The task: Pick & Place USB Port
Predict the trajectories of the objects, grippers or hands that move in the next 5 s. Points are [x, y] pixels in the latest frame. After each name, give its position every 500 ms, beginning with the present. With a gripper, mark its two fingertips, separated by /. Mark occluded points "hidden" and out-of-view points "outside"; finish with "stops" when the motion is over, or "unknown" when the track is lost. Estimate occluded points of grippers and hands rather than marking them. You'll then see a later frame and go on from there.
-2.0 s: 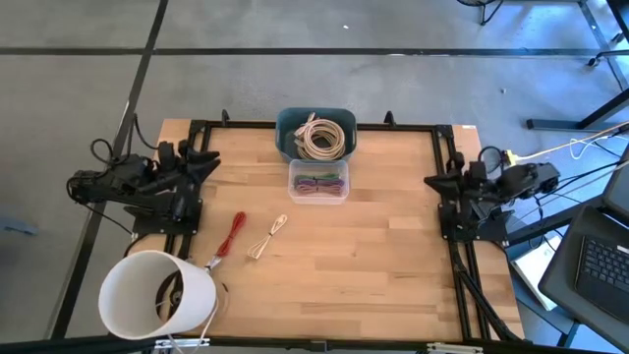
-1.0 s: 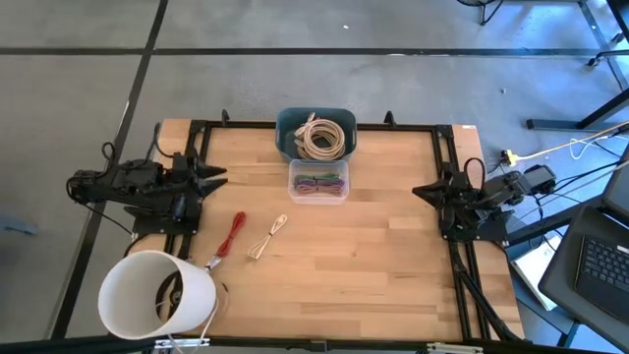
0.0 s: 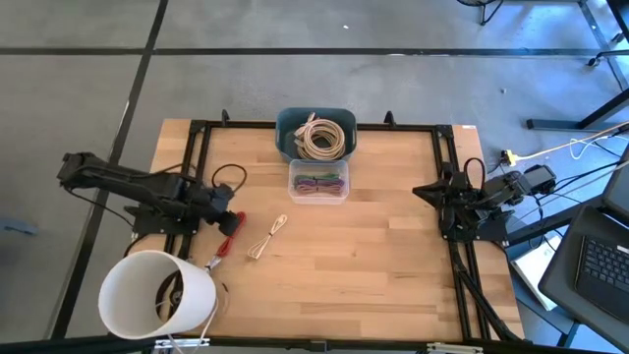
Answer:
red bundled cable: [231, 235] [231, 235] [231, 235] [232, 231] [233, 222] [266, 165] [297, 153] [308, 166] [317, 174] stops
robot's left gripper: [233, 223]/[238, 227] [227, 227]/[233, 231] [230, 230]/[236, 233] [232, 231]/[238, 235] [236, 222]/[237, 223] [270, 164]/[270, 165] [300, 154]/[300, 155] [312, 165]/[311, 166] [324, 177]/[323, 178] stops

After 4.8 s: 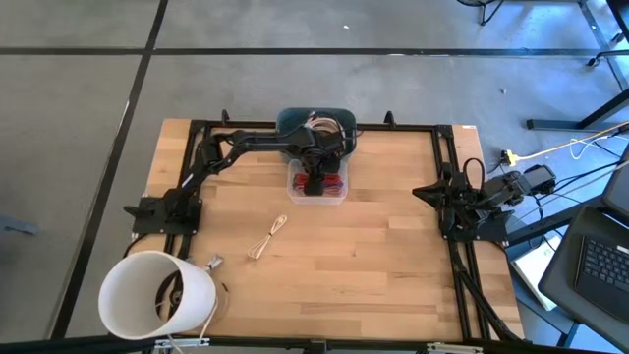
white bundled cable: [267, 237] [267, 237] [267, 237] [267, 237] [267, 237] [267, 237] [268, 237] [273, 230] [287, 195] [296, 161] [301, 171]
robot's left gripper: [320, 179]/[320, 180] [319, 172]/[318, 179] [309, 170]/[310, 179] [273, 207]/[277, 215] [260, 228]/[267, 233] [265, 235]/[272, 239] [268, 235]/[273, 239] [272, 231]/[272, 231] [287, 196]/[287, 196] [301, 157]/[301, 157] [298, 173]/[298, 173]

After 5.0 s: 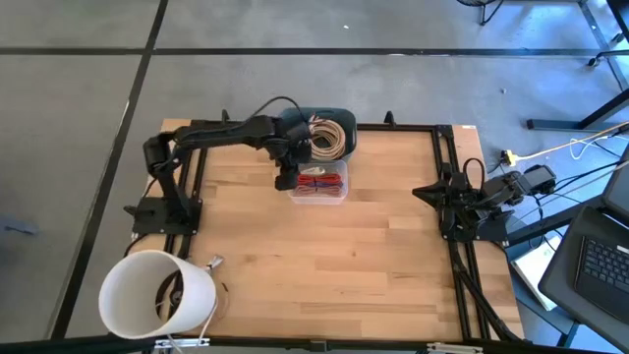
white bundled cable: [301, 171] [312, 178] [312, 185] [312, 190] stops
robot's left gripper: [298, 173]/[298, 173] [311, 179]/[311, 179] [310, 186]/[310, 186] [313, 191]/[313, 191] [313, 191]/[313, 191] [313, 192]/[313, 192] [314, 190]/[314, 192] [324, 178]/[324, 187] [360, 145]/[358, 153] [342, 133]/[339, 142] [293, 137]/[290, 148]

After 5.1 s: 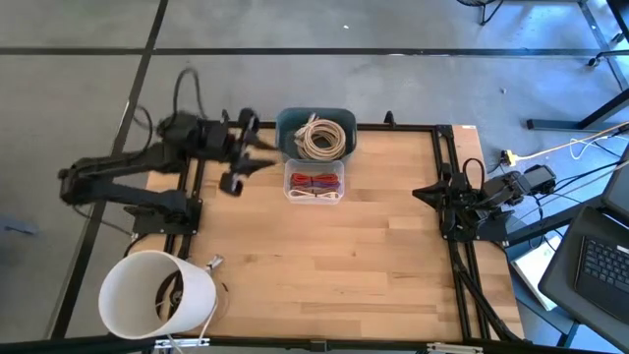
robot's left gripper: [280, 146]/[277, 157] [255, 184]/[254, 193] [248, 189]/[248, 198] [249, 197]/[249, 205] stops
robot's right gripper: [413, 194]/[413, 192] [413, 193]/[413, 192] [413, 194]/[413, 192] [413, 194]/[413, 192] [413, 194]/[413, 192] [413, 194]/[413, 192] [410, 208]/[410, 207] [407, 205]/[406, 203] [407, 204]/[407, 203] [400, 190]/[400, 188] [395, 207]/[395, 205]

